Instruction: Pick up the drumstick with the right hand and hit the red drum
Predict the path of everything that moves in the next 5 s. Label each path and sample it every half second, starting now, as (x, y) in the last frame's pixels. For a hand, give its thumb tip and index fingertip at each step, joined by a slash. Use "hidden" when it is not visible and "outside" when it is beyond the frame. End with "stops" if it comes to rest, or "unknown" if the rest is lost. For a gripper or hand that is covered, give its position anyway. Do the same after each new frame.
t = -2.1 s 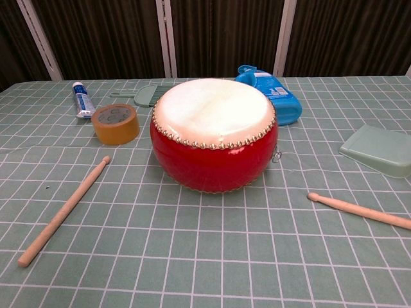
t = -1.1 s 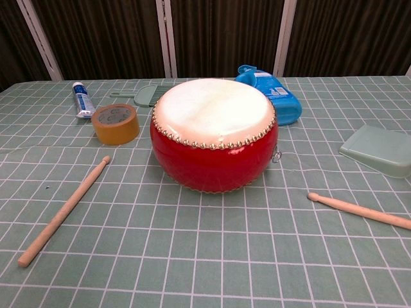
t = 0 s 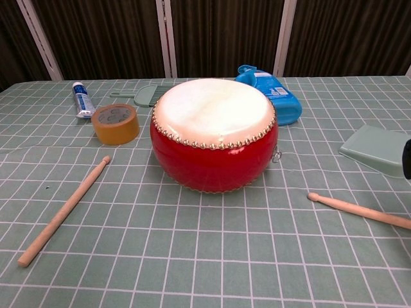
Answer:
wooden drumstick: (374, 215) (374, 215) (374, 215) (375, 215) (377, 216) (377, 193) (381, 140) (392, 79) (346, 44) (315, 42) (314, 106)
right robot hand: (410, 199)/(408, 176) (410, 219)/(406, 202) (410, 226)/(404, 210) (410, 230)/(406, 215) (410, 227)/(410, 214) outside outside outside (378, 52)/(379, 37) (345, 60)/(347, 43) (341, 100)/(336, 88)

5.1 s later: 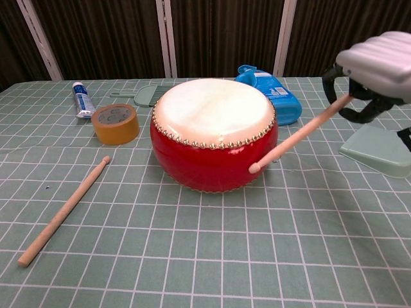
wooden drumstick: (314, 124) (328, 1) (310, 23) (316, 105) (319, 69) (355, 115) (381, 156) (385, 180) (379, 187) (378, 191) (378, 191)
right robot hand: (341, 112)/(333, 101) (361, 17)/(363, 0) (344, 38)/(345, 21) (341, 110)/(338, 98) (351, 72)/(345, 56) (393, 117)/(390, 105) outside outside (410, 180)/(409, 151) outside outside

